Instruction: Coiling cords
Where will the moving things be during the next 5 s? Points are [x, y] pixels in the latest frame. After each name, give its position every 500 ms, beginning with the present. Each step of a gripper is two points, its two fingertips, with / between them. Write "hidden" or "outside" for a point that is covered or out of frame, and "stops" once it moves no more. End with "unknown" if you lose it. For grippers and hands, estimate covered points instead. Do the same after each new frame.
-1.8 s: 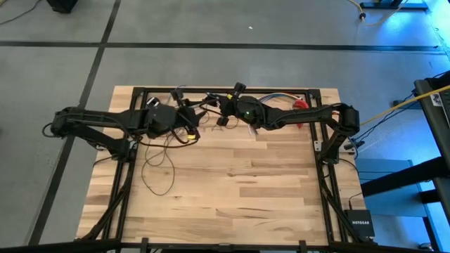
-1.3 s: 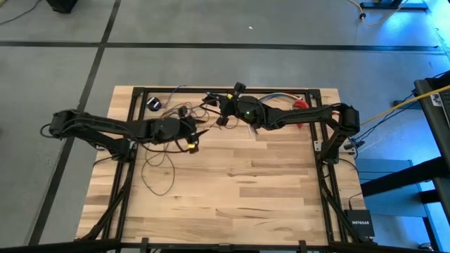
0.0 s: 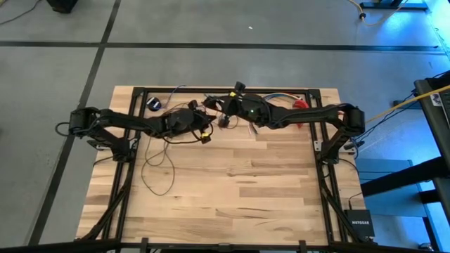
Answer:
black power adapter: [210, 103] [212, 106] [212, 106] [213, 107] [214, 107] [214, 108] [213, 110] [213, 112] [213, 113] [214, 111] [216, 107]
robot's left gripper: [216, 117]/[216, 118] [210, 108]/[210, 108] [201, 101]/[201, 101] [198, 101]/[198, 101] [202, 104]/[202, 104] [202, 103]/[204, 107] [204, 104]/[205, 112] [211, 104]/[211, 108] [210, 109]/[210, 109] [210, 108]/[210, 108] [215, 104]/[215, 104]
robot's right gripper: [214, 97]/[214, 97] [215, 103]/[215, 103] [216, 105]/[216, 105] [218, 103]/[218, 103] [216, 100]/[216, 100] [216, 101]/[217, 101] [214, 107]/[214, 106] [214, 108]/[214, 107] [215, 108]/[215, 107] [230, 101]/[231, 96] [236, 129]/[238, 124]

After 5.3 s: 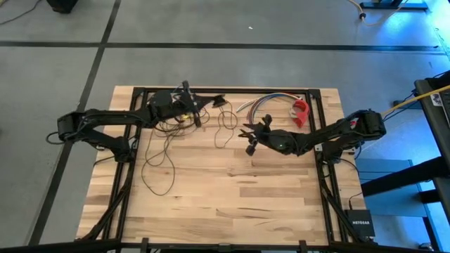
black power adapter: [219, 102] [218, 105] [218, 107] [218, 108] [217, 108] [217, 109] [217, 110] [217, 114] [218, 127] stops
robot's left gripper: [213, 98]/[213, 98] [213, 101]/[213, 101] [213, 102]/[213, 102] [212, 103]/[212, 103] [212, 104]/[212, 104] [212, 105]/[212, 105] [212, 105]/[212, 105] [213, 109]/[213, 109] [213, 121]/[213, 121] stops
robot's right gripper: [240, 129]/[243, 125] [241, 123]/[245, 119] [230, 125]/[234, 117] [232, 129]/[237, 119] [236, 129]/[239, 124] [232, 134]/[234, 130] [233, 131]/[234, 130] [234, 130]/[236, 122] [221, 127]/[222, 119] [218, 126]/[219, 121] [219, 125]/[219, 123]

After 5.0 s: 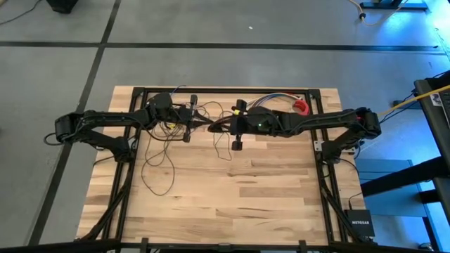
black power adapter: [216, 128] [218, 113] [220, 98] [221, 89] [221, 89] [220, 90] [218, 92] stops
robot's left gripper: [213, 122]/[213, 122] [213, 117]/[213, 119] [205, 114]/[206, 121] [219, 118]/[220, 125] [224, 116]/[226, 122] [225, 117]/[226, 120] [225, 117]/[225, 117] [218, 101]/[218, 101] [206, 92]/[206, 93] [208, 98]/[208, 98] [212, 111]/[212, 114]
robot's right gripper: [219, 125]/[219, 123] [219, 119]/[219, 119] [227, 96]/[227, 96] [228, 87]/[228, 87] [226, 88]/[226, 87] [225, 89]/[225, 88] [225, 89]/[225, 89] [221, 94]/[221, 94] [223, 96]/[223, 96] [224, 95]/[224, 95] [224, 92]/[224, 92]

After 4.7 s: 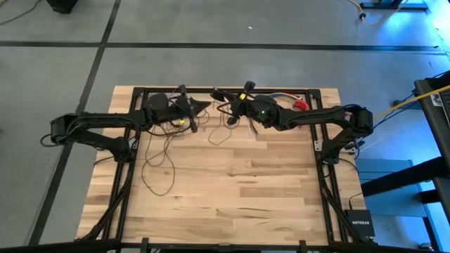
robot's left gripper: [210, 102]/[210, 103] [216, 117]/[217, 123] [229, 118]/[231, 125] [228, 115]/[229, 115] [216, 101]/[216, 102] [206, 93]/[206, 93] [207, 99]/[207, 99] [215, 107]/[216, 107] [204, 116]/[205, 118] [207, 126]/[209, 133] [215, 132]/[216, 139]

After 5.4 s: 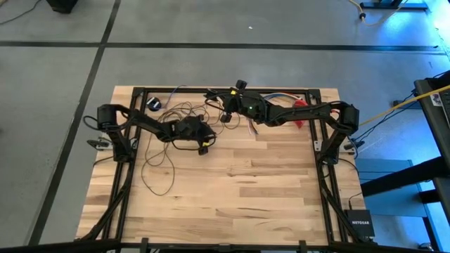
robot's left gripper: [216, 134]/[217, 137] [217, 135]/[217, 137] [216, 135]/[217, 138] [217, 134]/[217, 134] [210, 122]/[211, 122] [196, 100]/[196, 100] [182, 101]/[182, 101] [176, 89]/[176, 89] [191, 99]/[191, 99] [215, 116]/[215, 116] [221, 116]/[221, 116]

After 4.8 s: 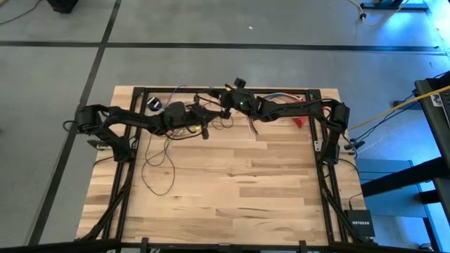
black power adapter: [213, 93] [210, 98] [205, 100] [208, 103] [219, 107] [215, 111] stops
robot's left gripper: [222, 117]/[222, 117] [217, 115]/[217, 115] [218, 116]/[218, 116] [212, 111]/[212, 111] [203, 106]/[203, 106] [199, 104]/[199, 104] [205, 110]/[205, 110] [206, 109]/[207, 113] [204, 108]/[206, 113] [202, 128]/[203, 133] [215, 139]/[215, 144]
robot's right gripper: [217, 94]/[217, 94] [216, 95]/[216, 95] [210, 98]/[210, 98] [213, 101]/[213, 101] [225, 104]/[225, 104] [224, 109]/[224, 109] [220, 109]/[221, 109] stops

